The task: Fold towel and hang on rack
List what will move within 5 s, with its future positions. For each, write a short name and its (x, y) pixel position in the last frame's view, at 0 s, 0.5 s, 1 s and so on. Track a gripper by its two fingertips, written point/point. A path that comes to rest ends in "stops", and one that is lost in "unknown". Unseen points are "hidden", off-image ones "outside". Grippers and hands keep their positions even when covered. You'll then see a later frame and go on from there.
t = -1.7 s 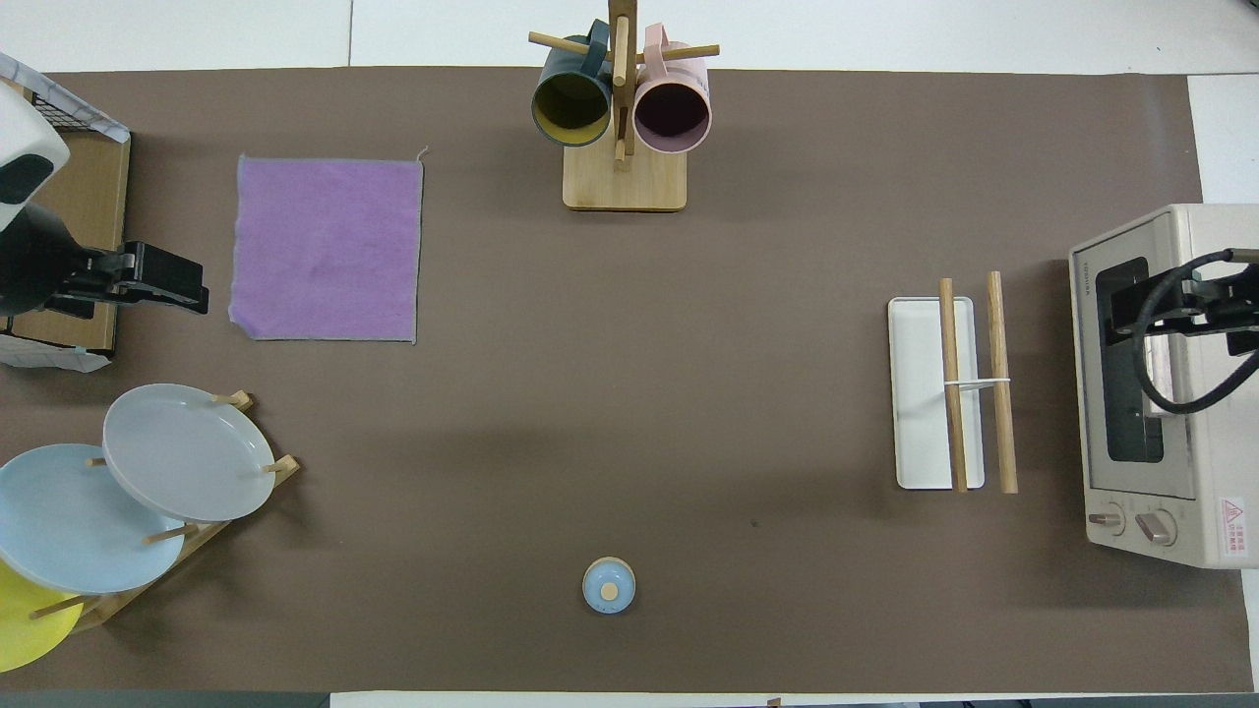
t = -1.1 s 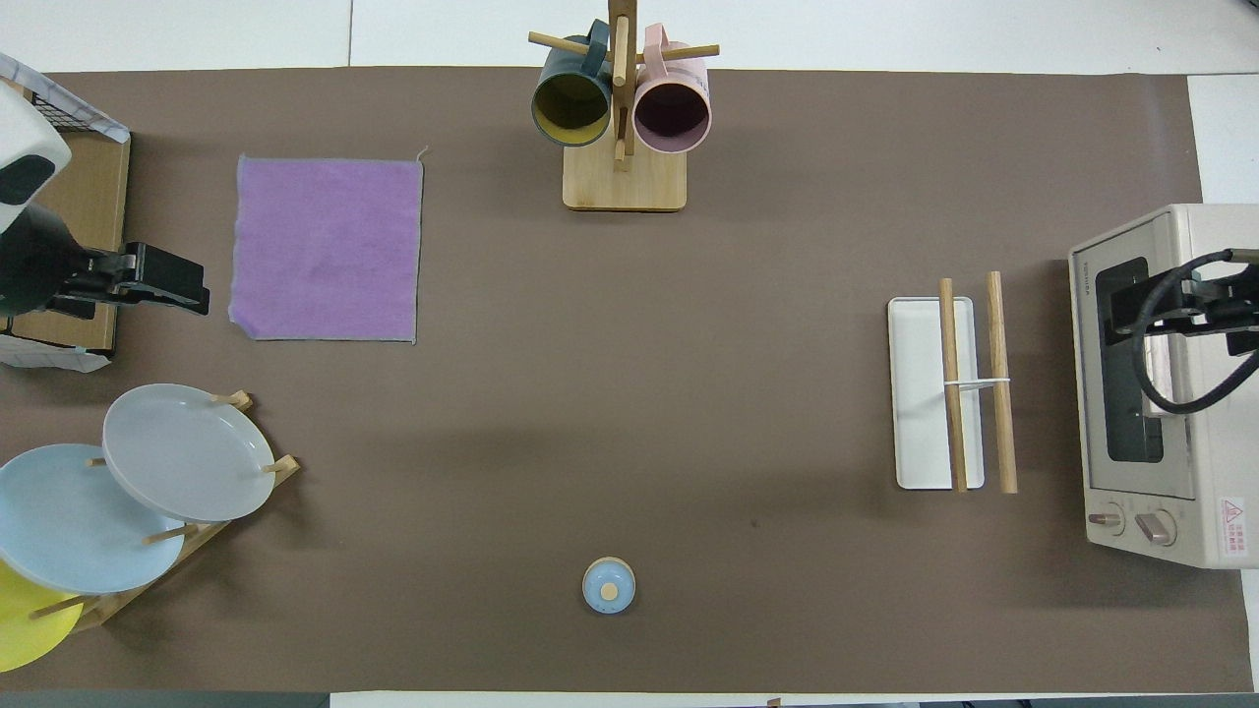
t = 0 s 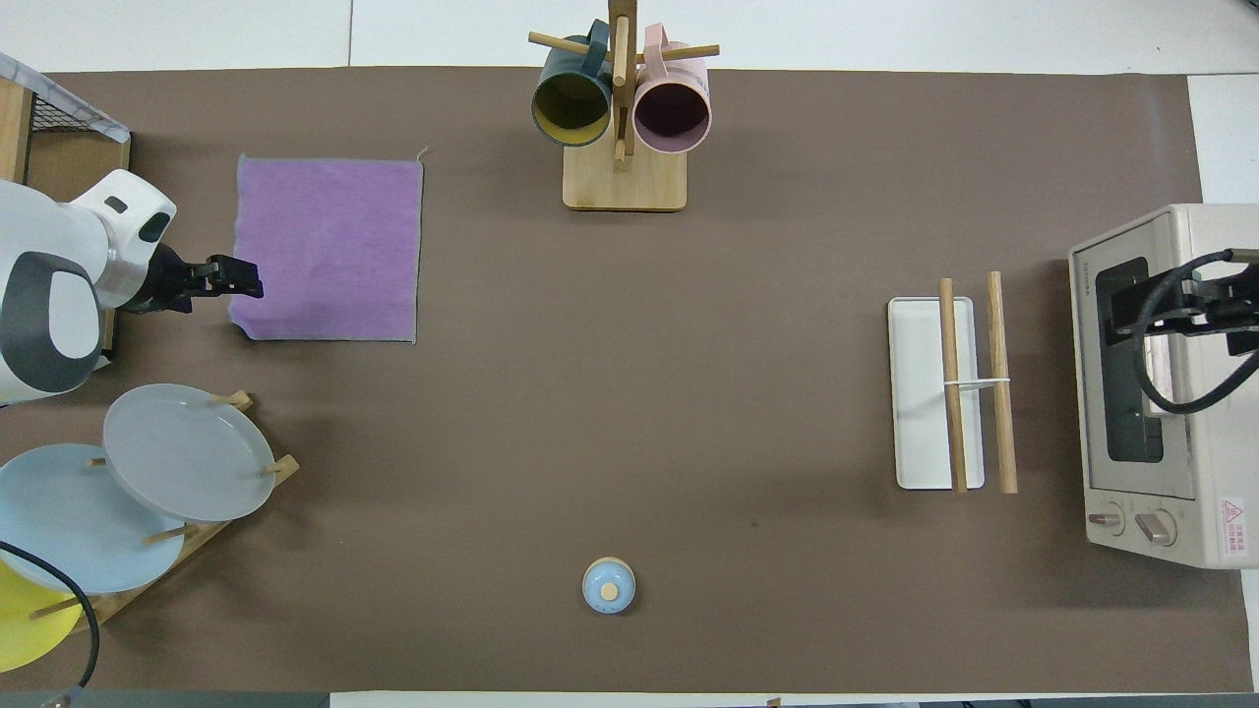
purple and grey towel: (328, 250) (328, 250) (328, 250) (328, 250) (328, 250) (327, 249) (374, 259) (409, 273) stops
robot's left gripper: (254, 286)/(186, 301) (263, 294)/(207, 311) (266, 309)/(220, 327) (254, 313)/(227, 325) (242, 318)/(241, 319) (240, 315)/(239, 315) (357, 288)/(355, 287) (417, 330)/(416, 330) (425, 329)/(384, 315) (370, 298)/(306, 292) (395, 305)/(346, 306)

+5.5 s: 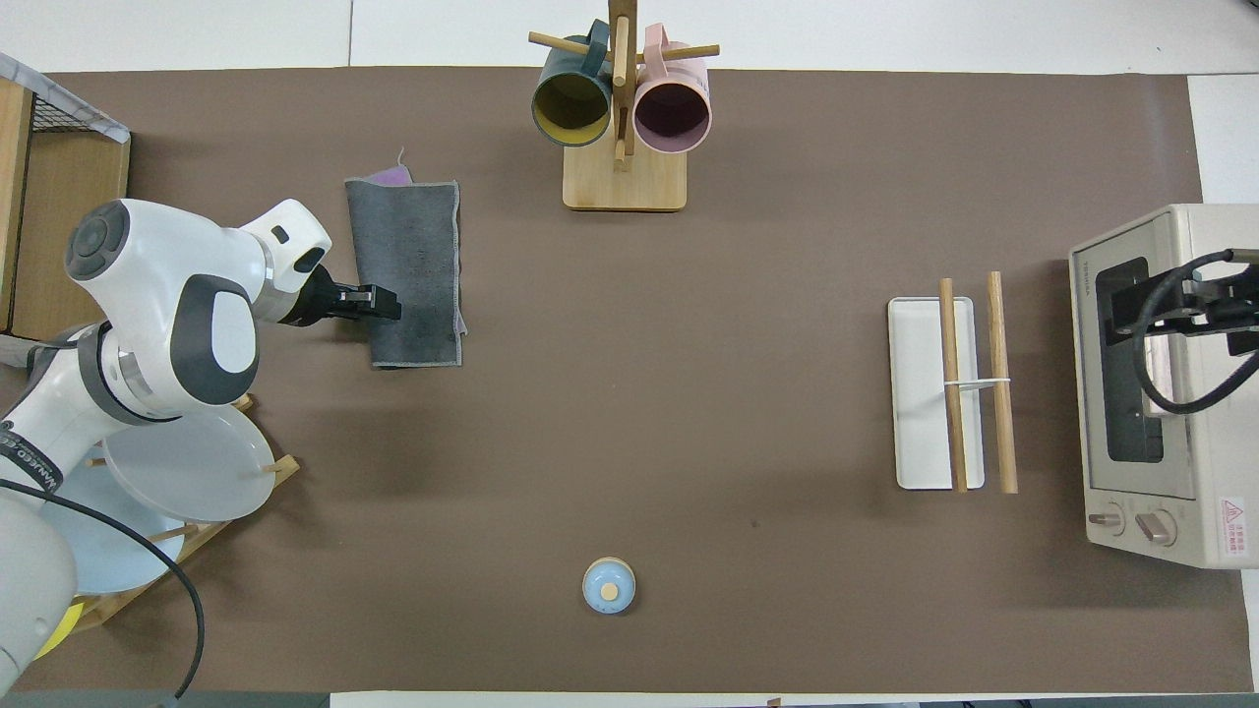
purple and grey towel: (409, 273) (409, 273) (410, 273) (412, 285) (424, 315) (493, 296) (574, 307) (632, 332) stops
robot's left gripper: (395, 307)/(354, 308) (392, 304)/(361, 305) (378, 305)/(377, 305) (376, 285)/(375, 285) (412, 274)/(411, 275) (473, 274)/(473, 276) (553, 265)/(554, 267) (613, 284)/(614, 286) stops
robot's right gripper: (1236, 340)/(1120, 331) (1236, 340)/(1120, 331) (1223, 344)/(1107, 337) (1218, 344)/(1104, 344) (1152, 374)/(1058, 343) (1022, 377)/(973, 274) (785, 337)/(788, 217) (659, 383)/(668, 272) (671, 393)/(678, 286) (663, 361)/(663, 324) (664, 341)/(664, 339)

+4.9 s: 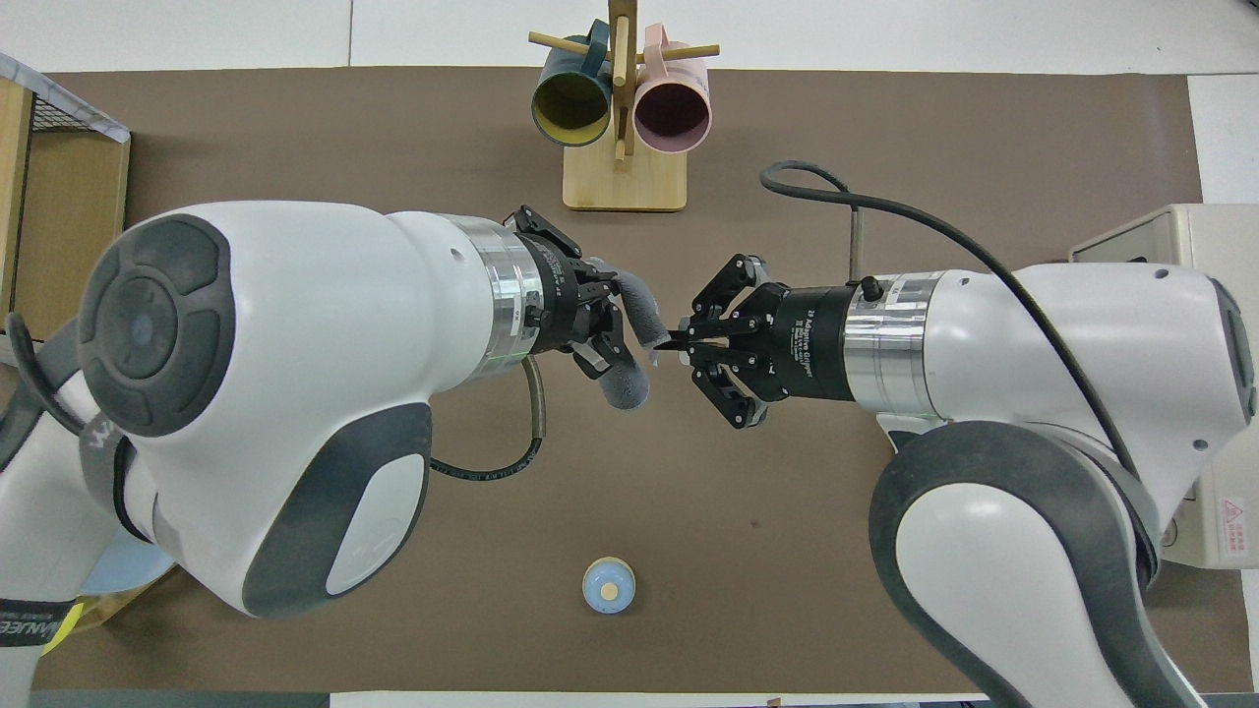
purple and grey towel: (627, 336) (645, 355) (659, 369) (753, 391) (874, 423) (917, 416) (922, 383) (913, 355) (938, 352) (975, 345) (982, 357)
robot's left gripper: (609, 281)/(610, 283) (594, 271)/(607, 292) (563, 239)/(620, 330) (540, 226)/(592, 320) (413, 191)/(416, 292) (278, 193)/(230, 274) (193, 236)/(103, 274) (174, 327)/(70, 337) (170, 335)/(65, 346) (159, 316)/(51, 326) (157, 316)/(49, 326)
robot's right gripper: (664, 341)/(664, 339) (664, 341)/(664, 339) (664, 352)/(663, 351) (801, 378)/(801, 376) (940, 418)/(939, 418) (1007, 394)/(1005, 394) (919, 332)/(917, 332) (927, 300)/(926, 300) (1002, 301)/(1001, 302) (1073, 321)/(1072, 322) (1096, 361)/(1095, 362)

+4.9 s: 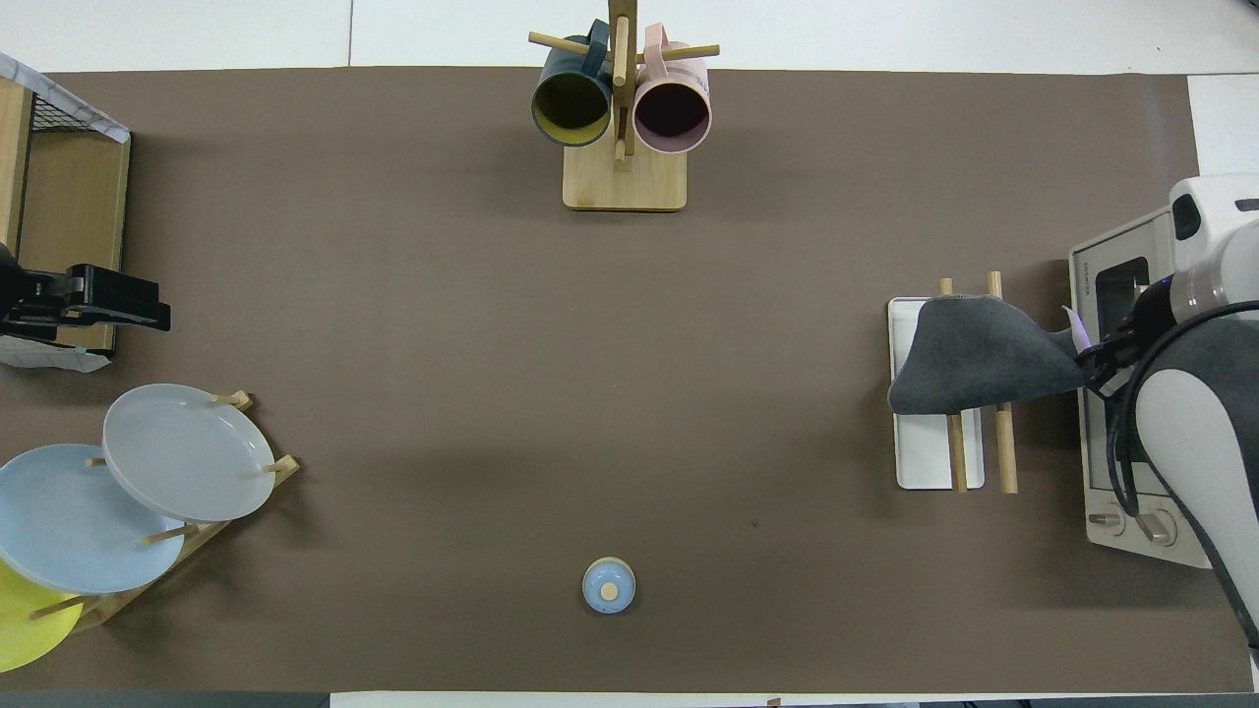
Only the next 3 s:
robot's right gripper: (1093, 359)/(1092, 360) (1112, 378)/(1106, 384) (1151, 338)/(1097, 395) outside/(1157, 383) (1241, 344)/(1127, 346) (1241, 329)/(1125, 328) (1246, 328)/(1129, 325)

